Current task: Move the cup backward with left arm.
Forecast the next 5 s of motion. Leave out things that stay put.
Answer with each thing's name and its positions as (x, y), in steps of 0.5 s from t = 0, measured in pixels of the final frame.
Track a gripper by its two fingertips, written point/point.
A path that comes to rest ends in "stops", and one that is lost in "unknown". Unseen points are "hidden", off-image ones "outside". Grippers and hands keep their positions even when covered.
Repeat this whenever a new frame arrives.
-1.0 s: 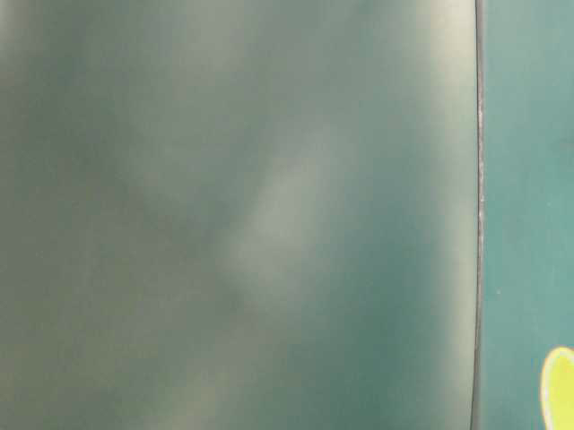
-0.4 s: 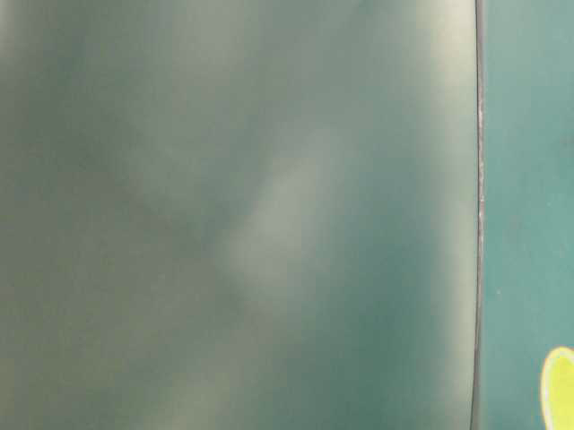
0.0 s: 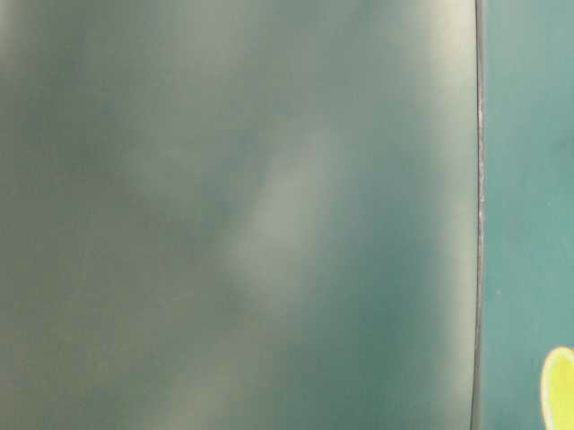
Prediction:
yellow plastic cup: (567, 392) (567, 392) (567, 392) (567, 392) (567, 392) (567, 392) (569, 386) (564, 376) (549, 359) (531, 341) (512, 323)
black robot gripper: outside outside (478, 416)/(493, 428) outside outside outside (569, 392)/(572, 426) (560, 379)/(572, 409) (551, 358)/(556, 381) (543, 335)/(534, 352) (530, 311)/(512, 323)

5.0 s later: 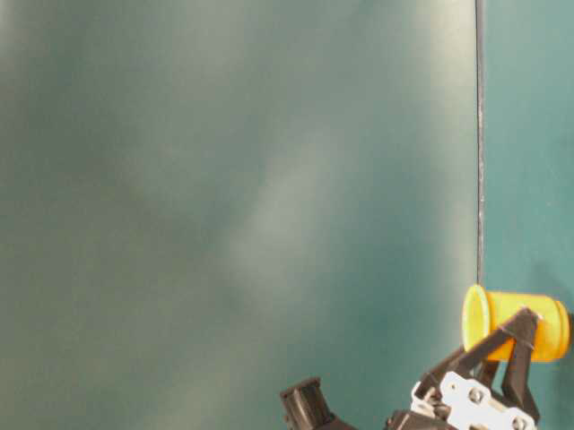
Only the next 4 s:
yellow plastic cup: (515, 324) (480, 312) (462, 318) (455, 325) stops
black robot gripper: (534, 313)/(514, 324) (492, 297)/(483, 309) (473, 302)/(466, 312) (464, 308)/(459, 319) stops

